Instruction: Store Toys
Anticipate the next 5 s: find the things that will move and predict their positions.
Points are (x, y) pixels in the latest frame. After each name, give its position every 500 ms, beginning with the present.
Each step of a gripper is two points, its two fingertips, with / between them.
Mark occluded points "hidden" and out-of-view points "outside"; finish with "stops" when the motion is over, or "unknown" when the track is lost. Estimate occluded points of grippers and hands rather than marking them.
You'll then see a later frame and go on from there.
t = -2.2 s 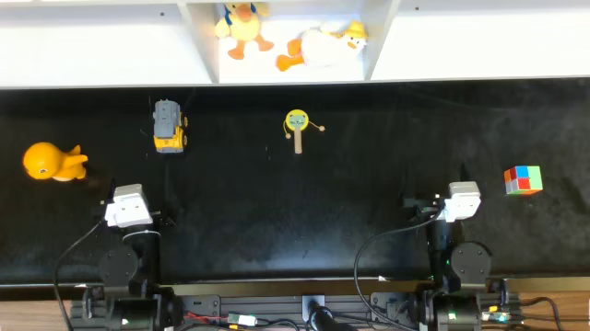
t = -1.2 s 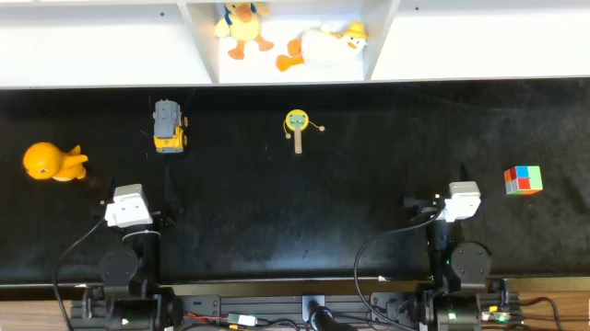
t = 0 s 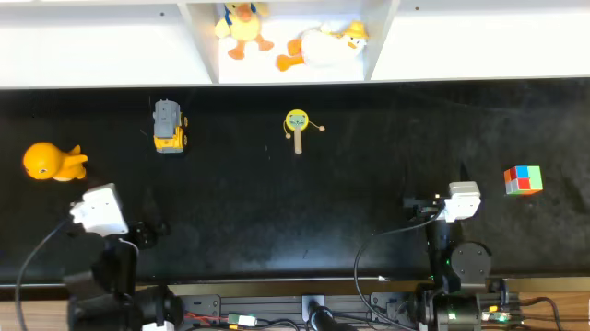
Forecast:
robot's left gripper: (100, 201)/(153, 189) (86, 197)/(139, 180) (66, 175)/(117, 154) (48, 182)/(97, 159) (34, 187)/(86, 174) (19, 192)/(73, 183) (7, 190)/(60, 179) (5, 182)/(52, 174) (4, 172)/(51, 165) (12, 170)/(52, 164) (30, 165)/(40, 164)

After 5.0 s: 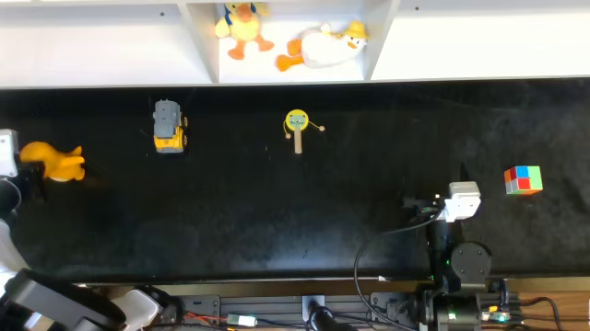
yellow rubber dinosaur toy: (52, 162) (56, 157) (52, 133) (42, 105) (38, 90) (34, 78) (37, 71) (47, 67) (51, 64) (51, 61) (52, 56)
robot's left gripper: (30, 165)/(40, 164) (37, 165)/(41, 165) (33, 132)/(36, 132) (12, 111)/(15, 110) (13, 86)/(16, 85) (18, 88)/(21, 87) (16, 85)/(18, 84) (33, 71)/(35, 71) (32, 72)/(35, 71) (30, 67)/(32, 67) (39, 57)/(42, 57)

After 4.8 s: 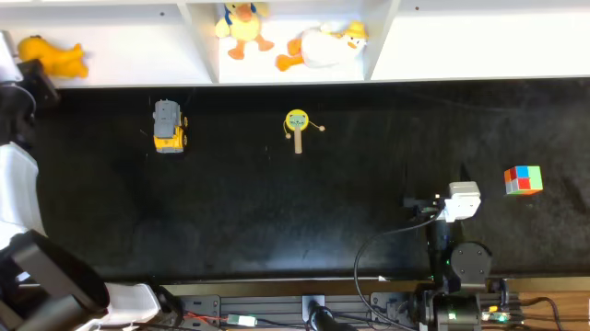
yellow rubber dinosaur toy: (52, 58) (53, 54) (54, 50) stops
robot's left gripper: (35, 62)/(37, 61) (39, 57)/(42, 57) (39, 53)/(42, 52) (46, 47)/(49, 46) (40, 47)/(52, 45) (26, 51)/(68, 43) (30, 60)/(77, 50) (38, 74)/(84, 64) (45, 99)/(94, 88) (88, 124)/(136, 118) (122, 145)/(169, 143)

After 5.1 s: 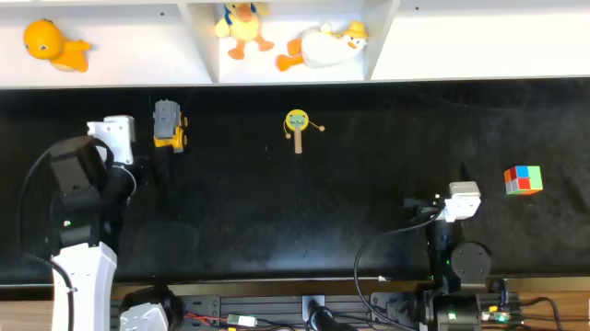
yellow and grey toy truck: (170, 127) (170, 127) (170, 127) (170, 127) (170, 127) (169, 129) (169, 134) (167, 136) (161, 132) (156, 120) (151, 99)
robot's left gripper: (125, 150)/(171, 148) (147, 149)/(191, 149) (142, 143)/(185, 140) (144, 139)/(185, 136) (148, 134)/(184, 132) (155, 131)/(176, 130) (156, 132)/(176, 131) (154, 142)/(174, 140) (147, 138)/(168, 136) (140, 122)/(162, 122) (137, 105)/(159, 104)

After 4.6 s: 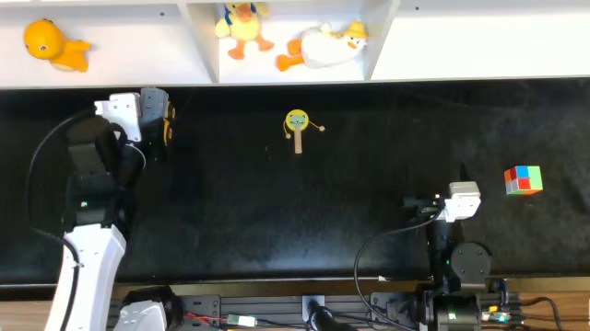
yellow and grey toy truck: (155, 118) (150, 95) (147, 73) (148, 64) (149, 59) (150, 52) stops
robot's left gripper: (139, 122)/(162, 121) (135, 98)/(157, 97) (132, 75)/(154, 74) (133, 65)/(155, 63) (134, 61)/(156, 59) (135, 55)/(156, 53) (135, 50)/(156, 48) (136, 52)/(158, 49) (130, 61)/(173, 55) (123, 72)/(169, 67) (114, 106)/(163, 102)

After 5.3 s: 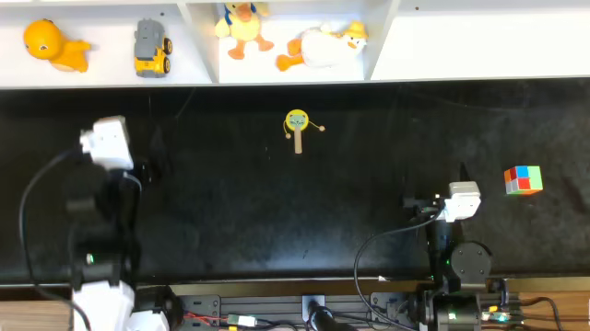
robot's left gripper: (109, 133)/(161, 128) (122, 156)/(172, 150) (130, 168)/(176, 162) (127, 174)/(174, 168) stops

